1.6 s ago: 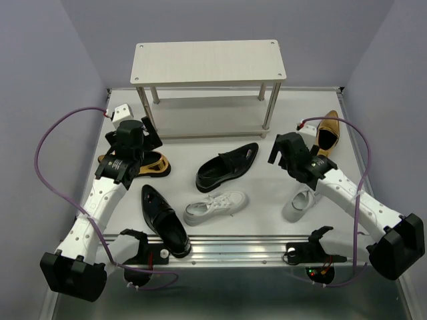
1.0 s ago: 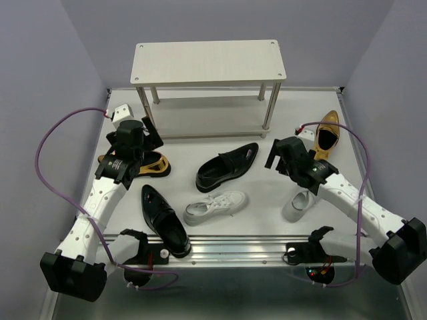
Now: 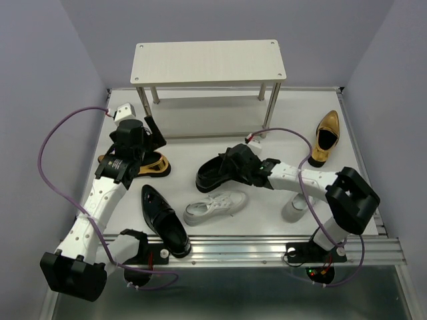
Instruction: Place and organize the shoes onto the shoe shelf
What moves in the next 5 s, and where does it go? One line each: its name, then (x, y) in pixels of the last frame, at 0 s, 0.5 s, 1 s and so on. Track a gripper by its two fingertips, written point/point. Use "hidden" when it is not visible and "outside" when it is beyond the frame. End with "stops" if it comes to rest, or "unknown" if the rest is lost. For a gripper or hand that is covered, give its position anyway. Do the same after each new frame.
black loafer: (226, 167) (226, 162) (227, 157) (230, 156) (233, 164) (236, 173) (234, 174) (236, 174) (239, 174) (248, 176) (252, 177)
robot's right gripper: (219, 170)/(238, 176) (228, 175)/(228, 175) (238, 171)/(238, 171) (239, 160)/(240, 160) (250, 164)/(250, 164) (248, 167)/(249, 166) (241, 167)/(256, 159) (245, 174)/(259, 170) (255, 175)/(255, 175) (263, 169)/(263, 169) (257, 184)/(273, 178)

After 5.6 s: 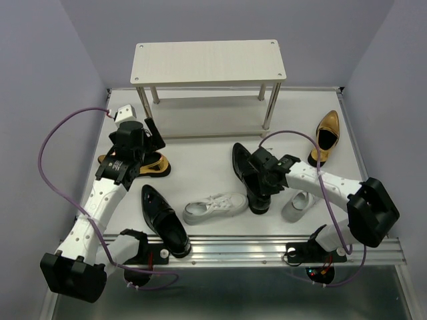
black loafer: (252, 177) (243, 153) (234, 128) (220, 53) (231, 40) (241, 37) (241, 39) (239, 47) (240, 51) stops
robot's left gripper: (136, 145)/(158, 137) (136, 145)/(158, 137) (136, 143)/(157, 133) (136, 144)/(157, 134) (137, 144)/(159, 134) (137, 144)/(159, 134) (137, 144)/(159, 135) (138, 144)/(159, 135) (137, 147)/(159, 138) (129, 160)/(151, 149) (105, 135)/(129, 119)
robot's right gripper: (266, 195)/(266, 195) (262, 166)/(262, 166) (258, 141)/(259, 140) (244, 79)/(245, 79) (251, 63)/(251, 63) (257, 67)/(257, 67) (255, 64)/(259, 65) (244, 50)/(265, 56) (251, 48)/(279, 55) (261, 99)/(284, 100) (206, 194)/(224, 187)

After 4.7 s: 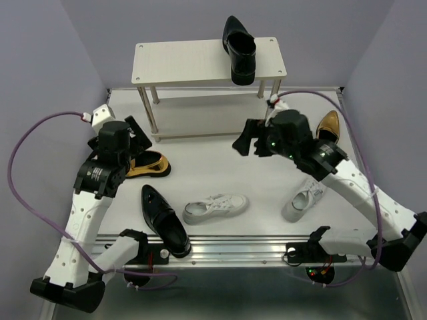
black loafer: (165, 221) (165, 221) (165, 221) (163, 225) (195, 201) (201, 188) (200, 183) (200, 183) (201, 183) (202, 170) (201, 160)
white sneaker: (216, 208) (216, 208) hidden hidden hidden hidden (248, 193) stops
robot's left gripper: (119, 149)/(142, 136) (106, 138)/(130, 123) (110, 142)/(135, 129) (112, 141)/(136, 128) (115, 143)/(140, 131) (128, 148)/(151, 138) (149, 168)/(168, 158) (186, 195)/(203, 187) (195, 206)/(205, 201) (191, 200)/(191, 200) (181, 189)/(181, 189)
robot's right gripper: (232, 145)/(252, 144) (193, 218)/(211, 208) (179, 231)/(192, 220) (185, 228)/(185, 228) (217, 207)/(217, 207) (219, 195)/(219, 195) (198, 180)/(222, 179) (247, 152)/(272, 157) (251, 156)/(276, 160) stops

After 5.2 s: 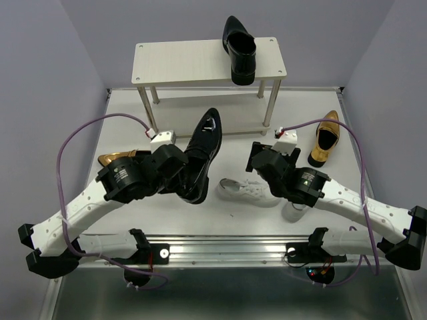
black loafer: (199, 157) (198, 97) (195, 71) (191, 45) (193, 36) (193, 39) (199, 43) (203, 51) (206, 62) stops
robot's left gripper: (180, 183)/(180, 183) (175, 133)/(175, 133) (160, 80)/(160, 80) (178, 62)/(178, 62) (183, 66)/(183, 66) (184, 70)/(184, 70) (189, 73)/(189, 73) (190, 65)/(195, 62) (190, 58)/(202, 50) (165, 51)/(180, 42) (173, 112)/(183, 110)

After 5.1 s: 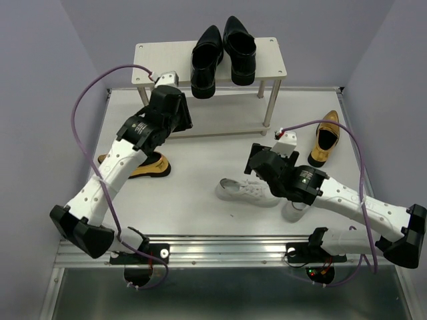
gold loafer: (135, 164) (135, 164) (135, 164) (135, 164) (135, 164) (135, 164) (135, 164) (135, 164) (135, 164) (143, 187) (145, 189)
robot's left gripper: (180, 119)/(190, 117) (191, 106)/(200, 106) (196, 97)/(205, 96) (202, 97)/(211, 96) (198, 101)/(208, 101) (184, 105)/(194, 104) (161, 149)/(172, 146) (149, 154)/(163, 146) (160, 156)/(160, 156) (165, 176)/(165, 176) (163, 186)/(173, 178)
robot's right gripper: (250, 160)/(275, 164) (252, 158)/(277, 163) (252, 158)/(277, 163) (252, 158)/(278, 163) (252, 158)/(278, 163) (246, 165)/(271, 167) (230, 194)/(253, 189) (227, 188)/(249, 182) stops

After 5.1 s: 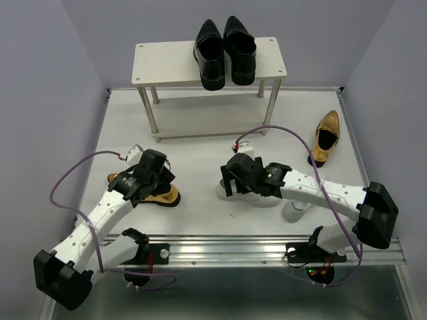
gold loafer: (145, 189) (145, 189) (151, 189) (175, 188) (188, 184) (187, 185) (187, 185) (186, 183) (178, 151) (174, 130) (173, 119)
robot's left gripper: (162, 185)/(171, 176) (160, 183)/(169, 172) (163, 180)/(163, 180) (187, 192)/(187, 192) (191, 188)/(206, 189) (188, 179)/(199, 177) (174, 203)/(185, 198) (177, 206)/(177, 206) (173, 181)/(173, 181) (162, 151)/(162, 151) (158, 133)/(158, 133)
robot's right gripper: (228, 187)/(250, 181) (228, 187)/(251, 181) (228, 187)/(251, 180) (232, 180)/(255, 175) (234, 176)/(258, 171) stops

